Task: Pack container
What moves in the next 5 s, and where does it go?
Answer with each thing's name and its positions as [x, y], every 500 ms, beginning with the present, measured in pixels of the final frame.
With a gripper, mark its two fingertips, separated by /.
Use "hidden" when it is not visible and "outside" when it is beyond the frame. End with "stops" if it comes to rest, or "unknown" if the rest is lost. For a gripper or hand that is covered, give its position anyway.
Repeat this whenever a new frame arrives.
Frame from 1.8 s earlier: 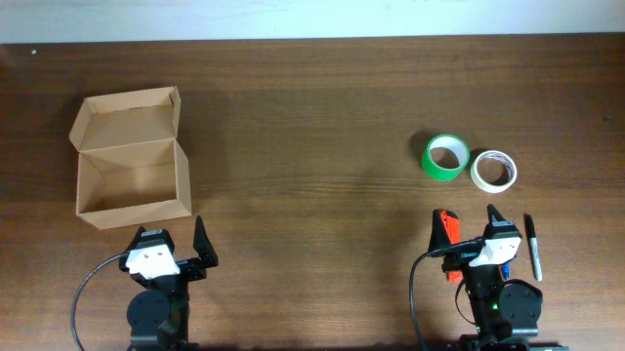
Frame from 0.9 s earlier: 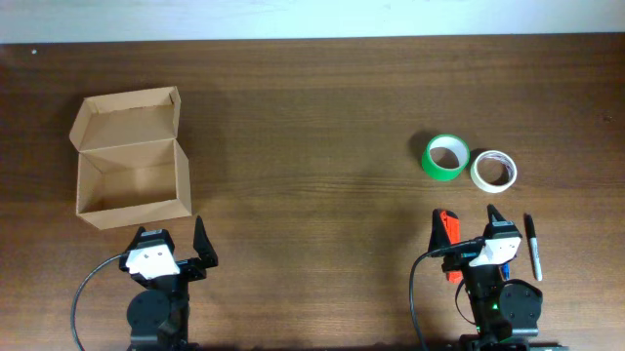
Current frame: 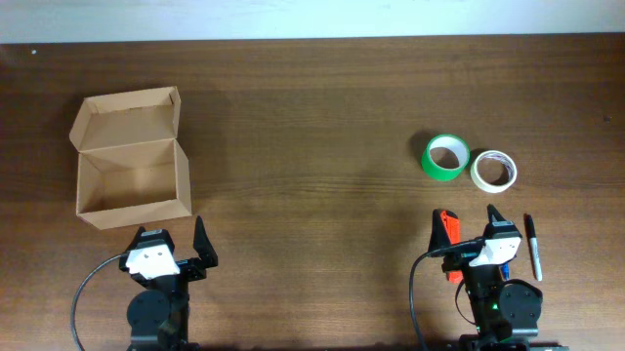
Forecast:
open cardboard box: [131, 159] [131, 159] [131, 159] [131, 159] [131, 159] [131, 159] [131, 159] [131, 159] [131, 159] [133, 161] [195, 97]
robot's left gripper: [145, 229]/[197, 218] [145, 229]/[197, 218] [145, 229]/[198, 218] [152, 220]/[205, 214] [136, 137]/[196, 137] [110, 102]/[174, 102] [156, 129]/[194, 129] [171, 162]/[202, 159] [164, 177]/[191, 172] [186, 180]/[186, 180] [241, 117]/[241, 117]
robot's right gripper: [437, 211]/[488, 206] [437, 211]/[488, 206] [437, 211]/[488, 206] [435, 213]/[482, 210] [442, 193]/[494, 192] [539, 123]/[600, 136] [536, 132]/[586, 150] [530, 140]/[578, 159] [535, 143]/[585, 162] stops

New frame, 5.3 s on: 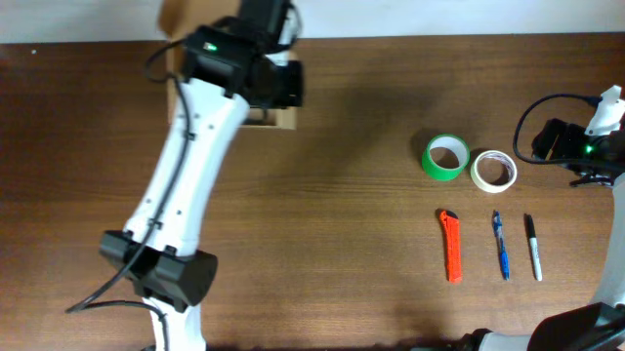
open cardboard box: [232, 59] [334, 101] [357, 132] [355, 139] stops
green tape roll: [445, 157] [445, 157] [445, 157] [445, 157] [445, 157] [445, 157] [445, 157] [445, 157] [446, 156] [447, 154] [441, 112]
robot's left gripper: [289, 93]/[289, 93] [378, 161]/[378, 161] [382, 179]/[382, 179] [367, 181]/[388, 193] [352, 112]/[401, 135] [108, 33]/[178, 25] [15, 104]/[75, 85] [35, 156]/[90, 139] stops
robot's right gripper: [535, 143]/[585, 161] [534, 143]/[584, 161] [533, 144]/[582, 162] [532, 144]/[581, 163] [532, 143]/[582, 162] [496, 134]/[542, 147] [451, 134]/[490, 138] [462, 144]/[490, 153] [461, 153]/[480, 160] [462, 163]/[463, 163] [481, 115]/[481, 115]

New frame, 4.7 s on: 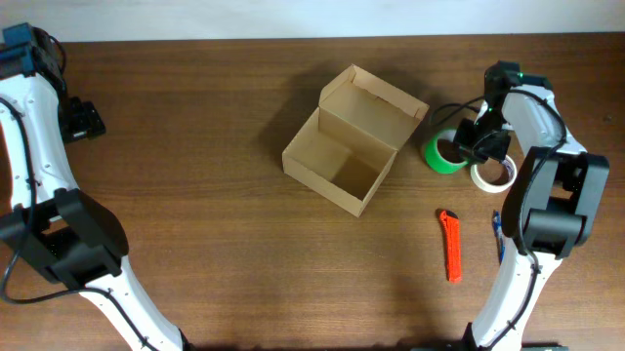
green tape roll: [447, 151] [436, 86] [328, 105] [327, 119] [326, 133] [325, 146] [327, 149] stops
robot's right gripper: [463, 160]/[464, 160] [476, 82]/[476, 82] [348, 102]/[348, 102] [347, 134]/[347, 134] [344, 139]/[344, 139] [342, 143]/[342, 143] [345, 143]/[345, 143] [345, 149]/[350, 147] [364, 100]/[384, 92] [564, 95]/[599, 103] [512, 180]/[544, 196]

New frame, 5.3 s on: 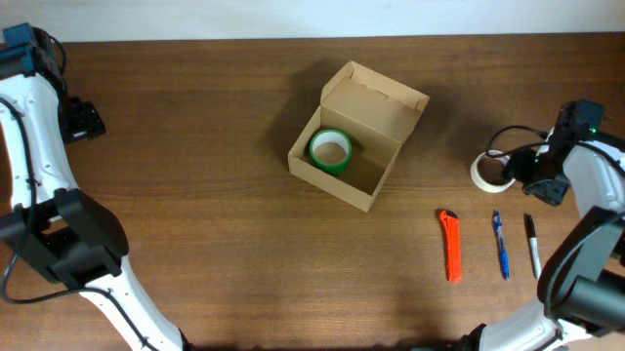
white tape roll: [493, 172] [493, 175] [493, 161] [469, 85] [339, 115] [331, 128] [336, 138] [333, 134] [330, 136] stops
robot's right gripper: [504, 176]/[534, 193] [501, 186]/[514, 194] [506, 194]/[506, 195] [486, 62]/[486, 62] [350, 110]/[351, 110] [349, 119]/[350, 119] [355, 135]/[355, 135] [349, 126]/[349, 125] [347, 130]/[348, 130] [347, 135]/[348, 135] [342, 143]/[351, 139]

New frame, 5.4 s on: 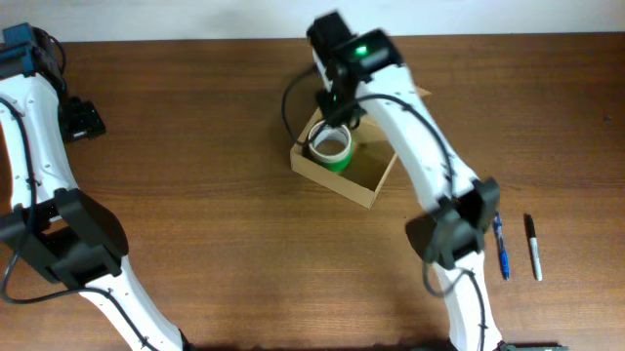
orange utility knife: hidden hidden hidden [451, 246] [451, 246] [448, 248] [444, 250] [440, 252] [444, 252] [445, 234] [450, 171]
robot's right gripper: [335, 112]/[356, 102] [439, 93]/[463, 91] [488, 164]/[534, 165] [452, 213]/[494, 213] [433, 227]/[468, 226] [427, 243]/[457, 245] [425, 247]/[455, 249] [433, 244]/[459, 247] [439, 247]/[448, 248] [439, 236]/[445, 237] [461, 142]/[467, 142]

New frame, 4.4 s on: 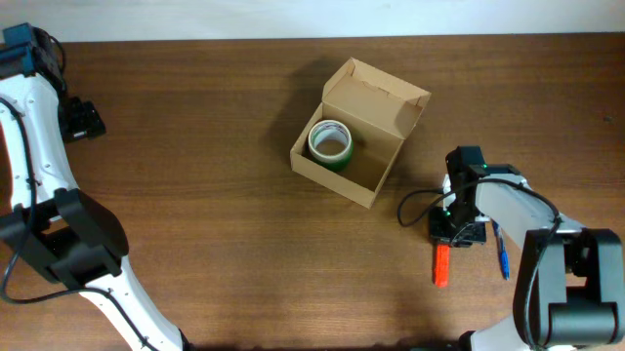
orange utility knife: [442, 250] [457, 173] [421, 162] [384, 152] [353, 146] [344, 156] [338, 167] [337, 174] [340, 177] hidden hidden
robot's right gripper: [439, 243]/[446, 243] [454, 161]/[461, 161] [429, 117]/[435, 115] [360, 140]/[363, 135] [346, 141]/[348, 137] [340, 153]/[341, 149] [331, 168]/[333, 164] [333, 171]/[334, 168] [336, 176]/[337, 172] [337, 178]/[342, 164] [333, 168]/[341, 154]

